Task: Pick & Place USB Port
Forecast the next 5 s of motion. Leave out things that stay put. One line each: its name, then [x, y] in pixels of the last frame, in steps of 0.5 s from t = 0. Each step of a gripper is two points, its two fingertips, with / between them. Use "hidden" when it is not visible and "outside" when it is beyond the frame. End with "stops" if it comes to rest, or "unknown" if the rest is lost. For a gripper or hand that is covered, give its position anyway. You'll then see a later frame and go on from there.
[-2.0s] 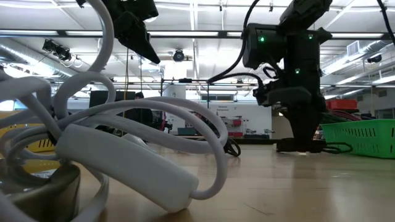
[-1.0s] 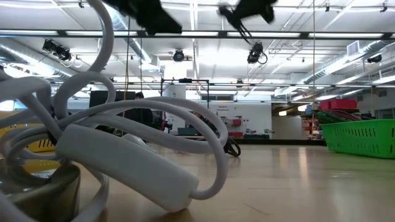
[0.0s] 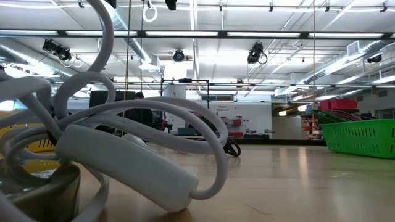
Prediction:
black USB hub with cable: hidden hidden [184, 1] [150, 42] [88, 61] [60, 84] [48, 108] [46, 113] hidden hidden hidden
robot's left gripper: outside outside outside [154, 47]/[155, 46] [77, 68]/[77, 67] [37, 97]/[38, 96] [38, 112]/[42, 111] [66, 104]/[71, 99] [120, 77]/[116, 74] [136, 115]/[124, 118] [144, 143]/[129, 148]
robot's right gripper: outside outside outside [219, 4]/[223, 9] [225, 14]/[228, 16] [227, 16]/[231, 17] [227, 16]/[230, 17] [227, 16]/[230, 17] stops

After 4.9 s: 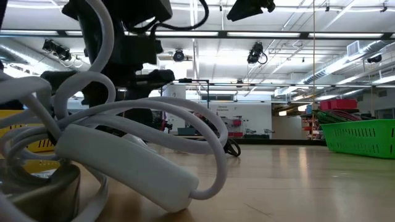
coiled black cable: hidden [139, 148] [138, 147] [105, 106] [58, 87] [46, 110] [46, 113] hidden hidden hidden hidden
robot's left gripper: [144, 137]/[130, 141] [152, 147]/[140, 150] [143, 149]/[143, 149] [126, 96]/[126, 96] [46, 85]/[46, 85] [34, 109]/[34, 109] [39, 109]/[44, 110] [118, 75]/[118, 76] [163, 83]/[158, 85] [199, 114]/[195, 117] [219, 129]/[215, 132]
robot's right gripper: [228, 18]/[231, 19] [229, 21]/[233, 23] [231, 24]/[235, 25] [232, 25]/[236, 27] [233, 26]/[236, 27] [234, 28]/[237, 29] [235, 29]/[238, 30] [233, 30]/[236, 32] [237, 49]/[240, 52] [235, 48]/[238, 51] [234, 46]/[237, 50]

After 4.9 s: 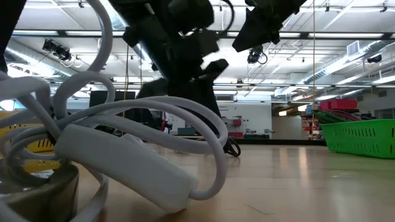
looped black USB cable: [211, 143] [211, 143] [211, 143] [210, 141] [209, 138] [169, 92] [104, 97] [69, 103] [51, 104] hidden hidden
robot's left gripper: [222, 121]/[218, 124] [226, 127]/[219, 133] [232, 133]/[221, 142] [228, 145]/[219, 152] [228, 144]/[227, 146] [190, 93]/[189, 93] [113, 95]/[114, 95] [58, 110]/[60, 110] [49, 110]/[55, 108] [64, 105]/[70, 103] [93, 84]/[98, 84]
robot's right gripper: [234, 46]/[237, 50] [234, 47]/[237, 51] [234, 47]/[237, 50] [234, 46]/[237, 50] [234, 47]/[237, 51] [238, 52]/[242, 55] [240, 57]/[243, 58] [243, 67]/[246, 68] [242, 66]/[245, 67] stops

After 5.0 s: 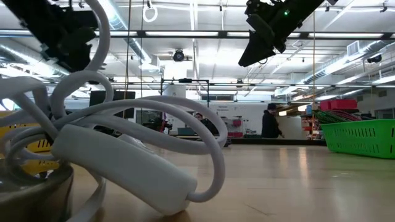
thin black cable: hidden hidden hidden hidden hidden hidden hidden [201, 127] [195, 101] [146, 74] hidden
brass lamp with white cord: [83, 142] [83, 142] [86, 139] [96, 126] [96, 126] [96, 126] [96, 126] [96, 126] [96, 126] [94, 126] [92, 126]
robot's left gripper: [93, 84]/[98, 84] [136, 85]/[137, 86] [155, 114]/[157, 114] [183, 119]/[184, 120] [189, 127]/[190, 128] [189, 138]/[190, 139] [189, 145]/[190, 147] [197, 137]/[198, 137] [203, 108]/[203, 108] [153, 69]/[154, 69] [77, 87]/[78, 86]
robot's right gripper: [240, 64]/[243, 65] [236, 60]/[239, 62] [232, 56]/[236, 59] [233, 57]/[236, 60] [234, 58]/[237, 60] [232, 56]/[235, 59] [231, 58]/[235, 61] [232, 59]/[235, 61] stops

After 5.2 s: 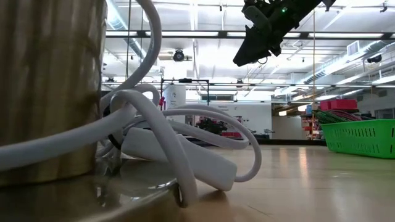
robot's left gripper: [68, 80]/[69, 80] [42, 96]/[43, 96] [32, 110]/[37, 108] [43, 103]/[49, 99] [98, 64]/[101, 62] [105, 67]/[107, 68] [105, 68]/[106, 69] [103, 86]/[104, 87] [105, 84]/[106, 86] stops
robot's right gripper: [234, 62]/[238, 64] [235, 62]/[237, 64] [235, 62]/[237, 64] [234, 62]/[237, 64] [219, 58]/[221, 61] [197, 119]/[199, 118] [199, 144]/[200, 142] [201, 148]/[203, 144] [205, 146]/[206, 146] [202, 112]/[202, 112] [211, 135]/[213, 131]

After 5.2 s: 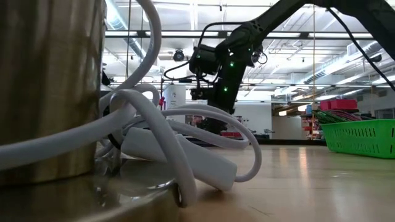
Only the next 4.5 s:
dark purple wire bundle: [201, 142] [201, 142] [201, 142] [219, 129] [252, 80] [333, 49] [355, 82] [367, 114] [364, 115] [363, 116]
robot's right gripper: [210, 140]/[213, 135] [208, 144]/[212, 139] [211, 149]/[213, 145] [217, 139]/[217, 139] [244, 85]/[244, 85] [318, 55]/[318, 55] [364, 85]/[364, 85] [359, 114]/[360, 114] [353, 118]/[359, 118] [324, 94]/[336, 94]

